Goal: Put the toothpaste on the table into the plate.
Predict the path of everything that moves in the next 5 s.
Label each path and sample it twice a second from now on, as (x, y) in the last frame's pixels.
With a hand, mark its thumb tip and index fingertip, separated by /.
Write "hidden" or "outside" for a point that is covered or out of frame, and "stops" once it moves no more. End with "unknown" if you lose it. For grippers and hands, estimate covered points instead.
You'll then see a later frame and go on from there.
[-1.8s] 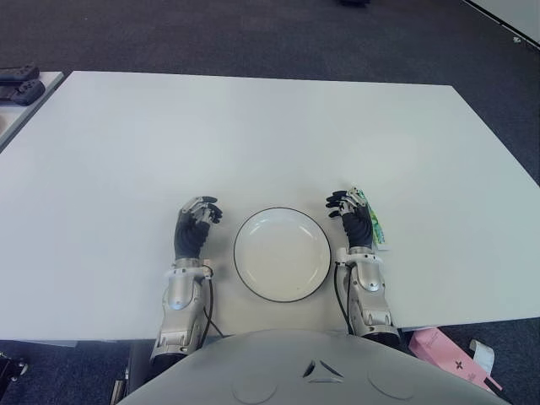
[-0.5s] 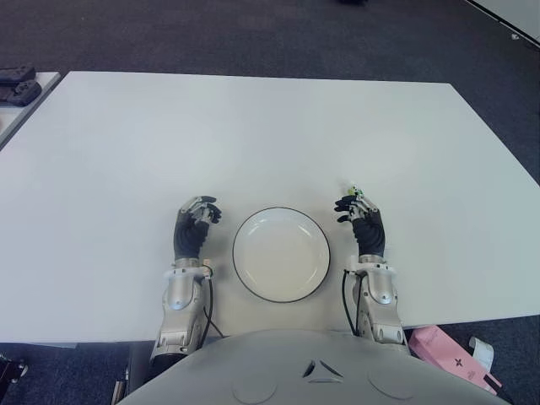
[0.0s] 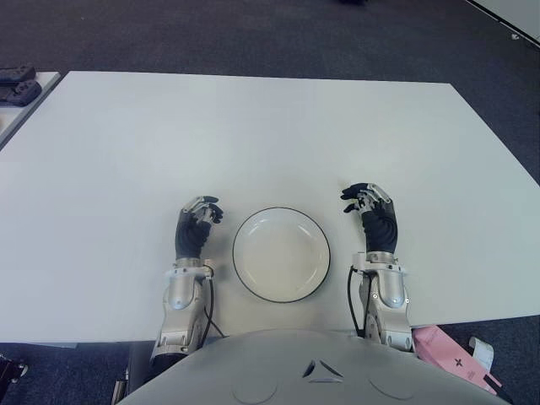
green toothpaste tube: (366, 214) (366, 214) (366, 214) (366, 214) (366, 214) (366, 214) (365, 214) (363, 213) (361, 212) (360, 206) (362, 201)
right robot hand: (360, 196)/(350, 186) (374, 198)/(359, 187) (380, 193)/(383, 176) (385, 190)/(400, 168) (379, 193)/(393, 175) (365, 196)/(378, 182) (357, 204)/(371, 189) (351, 208)/(365, 191) (345, 209)/(360, 192) (345, 202)/(361, 184) (348, 194)/(364, 178)

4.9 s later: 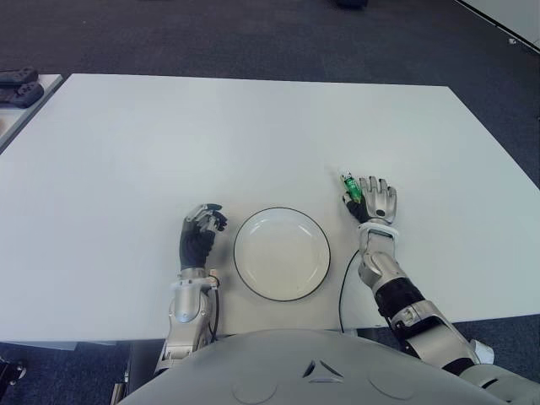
green toothpaste tube: (359, 201) (371, 202) (382, 202) (386, 205) (385, 208) (384, 210) (382, 210) (378, 209) (377, 210) (371, 212) (369, 210)
right robot hand: (345, 195)/(362, 178) (362, 190)/(373, 178) (378, 184)/(384, 178) (381, 187)/(384, 181) (383, 192)/(383, 184) (385, 194)/(383, 186) (378, 198)/(382, 186) (366, 203)/(380, 186) (361, 205)/(376, 190) (352, 213)/(372, 198) (350, 217)/(369, 198)

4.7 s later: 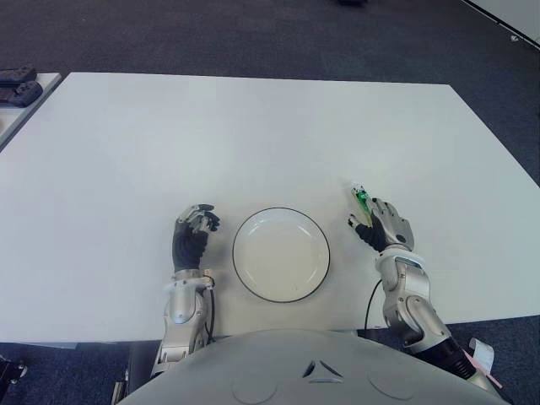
green toothpaste tube: (369, 212) (370, 209) (371, 206) (371, 203) (369, 200) (368, 196) stops
right robot hand: (350, 218)/(369, 199) (350, 216)/(368, 197) (351, 214)/(368, 194) (353, 209)/(370, 189) (358, 199)/(376, 180) (363, 188)/(382, 171) (366, 178)/(384, 165) (366, 175)/(384, 164) (362, 175)/(381, 165) (357, 184)/(375, 171) (372, 192)/(383, 176)

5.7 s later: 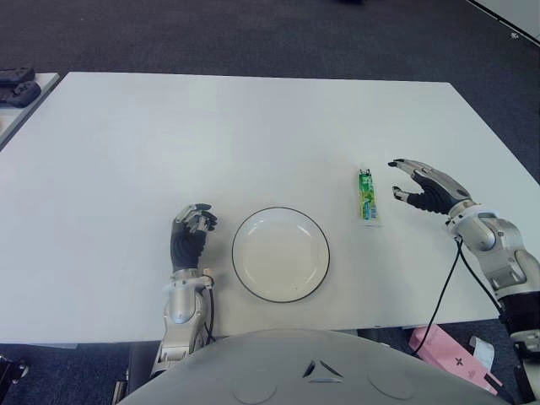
right robot hand: (394, 189)/(389, 164) (390, 185)/(376, 159) (390, 192)/(367, 171) (382, 193)/(359, 179) (376, 197)/(350, 187) (371, 198)/(346, 187) (368, 198)/(343, 187) (368, 198)/(342, 186) (367, 197)/(344, 185) (368, 193)/(353, 184) (366, 191)/(355, 183)

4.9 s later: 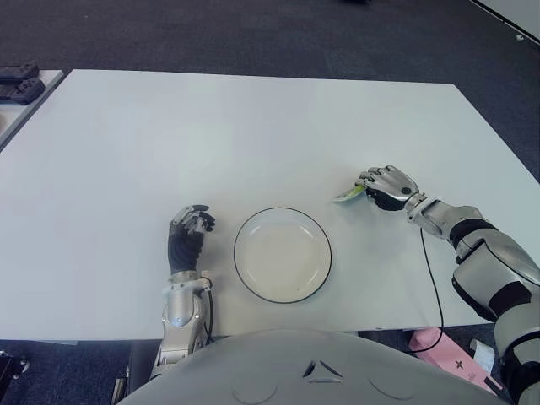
green toothpaste tube: (362, 186) (364, 187) (366, 187) (368, 171) (353, 159) (339, 172) (321, 205) (308, 229) (297, 252) (290, 263) (286, 259)
right robot hand: (366, 191)/(355, 183) (367, 191)/(356, 183) (369, 191)/(359, 183) (370, 175)/(359, 168) (358, 166)/(343, 154) (347, 175)/(322, 167) (330, 202)/(302, 197) (317, 224)/(289, 221) (305, 249)/(281, 249) (298, 258)/(279, 260) (292, 251)/(275, 254)

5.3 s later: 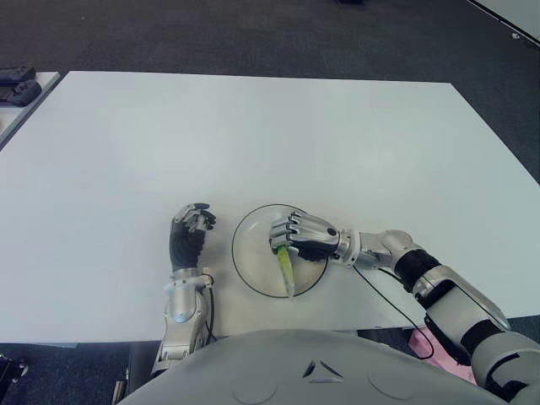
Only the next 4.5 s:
green toothpaste tube: (283, 257) (282, 250) (281, 246) (281, 241) (286, 241) (288, 238) (283, 235) stops
white plate with dark rim: (280, 251) (280, 244) (282, 241) (284, 237) (289, 236) (294, 236) stops
right robot hand: (289, 248)/(273, 251) (288, 248)/(268, 241) (288, 253)/(262, 233) (288, 259)/(256, 225) (292, 264)/(260, 222) (293, 252)/(275, 202) (295, 225)/(295, 174) (310, 205)/(309, 173) (323, 191)/(322, 173) (331, 191)/(331, 174)

